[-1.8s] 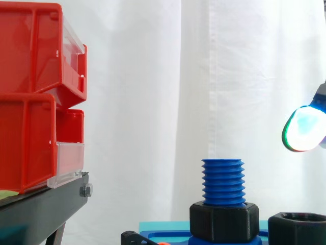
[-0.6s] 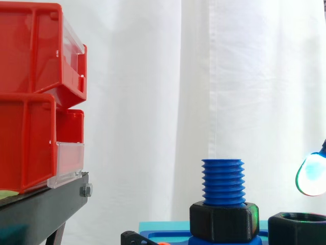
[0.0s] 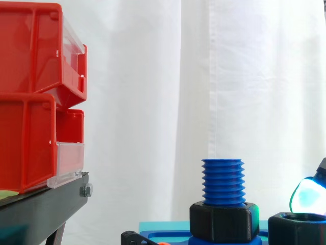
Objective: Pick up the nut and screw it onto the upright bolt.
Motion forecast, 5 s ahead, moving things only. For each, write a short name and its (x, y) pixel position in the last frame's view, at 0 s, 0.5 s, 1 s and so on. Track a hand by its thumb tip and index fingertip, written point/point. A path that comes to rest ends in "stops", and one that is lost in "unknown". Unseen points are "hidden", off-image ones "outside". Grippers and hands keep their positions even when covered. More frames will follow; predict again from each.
black hex nut: (303, 232) (303, 232) (303, 232) (303, 232) (308, 234) (311, 235) (308, 234) (304, 233) (302, 232) stops
five-fingered robot hand: (325, 225)/(305, 218) (325, 219)/(298, 210) (325, 216)/(293, 205) (325, 222)/(291, 209) (325, 230)/(293, 216) (325, 232)/(296, 219) (325, 228)/(295, 221) (324, 224)/(292, 222) (323, 224)/(291, 222) (325, 229)/(290, 224) (325, 234)/(287, 224)

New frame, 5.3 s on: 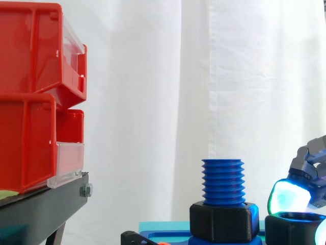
black hex nut: (299, 232) (301, 232) (302, 233) (305, 215) (311, 171) (306, 123) (261, 60) (224, 17) (223, 71) (222, 107) (219, 120)
five-fingered robot hand: (325, 236)/(285, 223) (325, 237)/(289, 224) (325, 237)/(292, 226) (325, 218)/(297, 212) (325, 170)/(303, 174) (319, 119)/(297, 134) (286, 53)/(244, 89) (259, 1)/(199, 63) (255, 43)/(198, 109) (248, 84)/(200, 133) (245, 100)/(199, 141)

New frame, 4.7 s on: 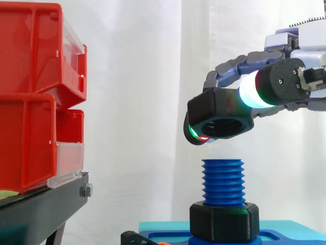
black hex nut: (221, 113) (218, 124) (216, 135) (218, 140) (220, 143) (221, 146) (222, 148) (222, 148) (221, 148) (222, 151) (224, 161)
five-fingered robot hand: (246, 93)/(201, 136) (244, 105)/(198, 145) (243, 117)/(195, 153) (245, 123)/(198, 159) (247, 127)/(199, 162) (249, 130)/(200, 164) (250, 132)/(200, 165) (250, 132)/(200, 166) (250, 134)/(201, 167) (253, 142)/(203, 169) (258, 160)/(205, 173)

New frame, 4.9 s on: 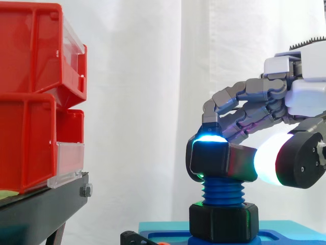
five-fingered robot hand: (259, 162)/(206, 174) (257, 154)/(198, 170) (254, 147)/(190, 166) (252, 140)/(181, 162) (241, 105)/(171, 151) (230, 69)/(161, 141) (225, 60)/(164, 146) (228, 78)/(170, 159) (228, 93)/(178, 167) (226, 103)/(189, 172) (224, 110)/(202, 175)

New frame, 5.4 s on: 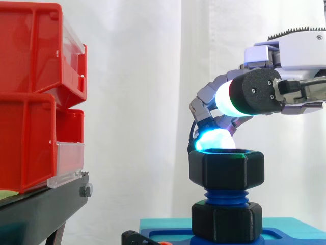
five-fingered robot hand: (221, 99)/(216, 168) (213, 62)/(210, 133) (207, 35)/(157, 107) (197, 29)/(122, 117) (240, 55)/(137, 173) (251, 45)/(141, 169) (248, 65)/(151, 172) (247, 85)/(161, 175) (252, 92)/(169, 176) (254, 89)/(176, 169) (252, 82)/(187, 157)

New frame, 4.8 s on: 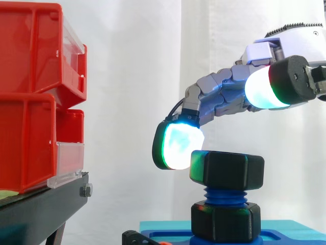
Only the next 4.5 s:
five-fingered robot hand: (250, 89)/(178, 164) (255, 70)/(201, 146) (260, 50)/(223, 128) (253, 38)/(181, 118) (237, 27)/(157, 116) (237, 48)/(164, 139) (239, 72)/(177, 162) (242, 85)/(194, 166) (243, 98)/(226, 165) (238, 67)/(221, 139)

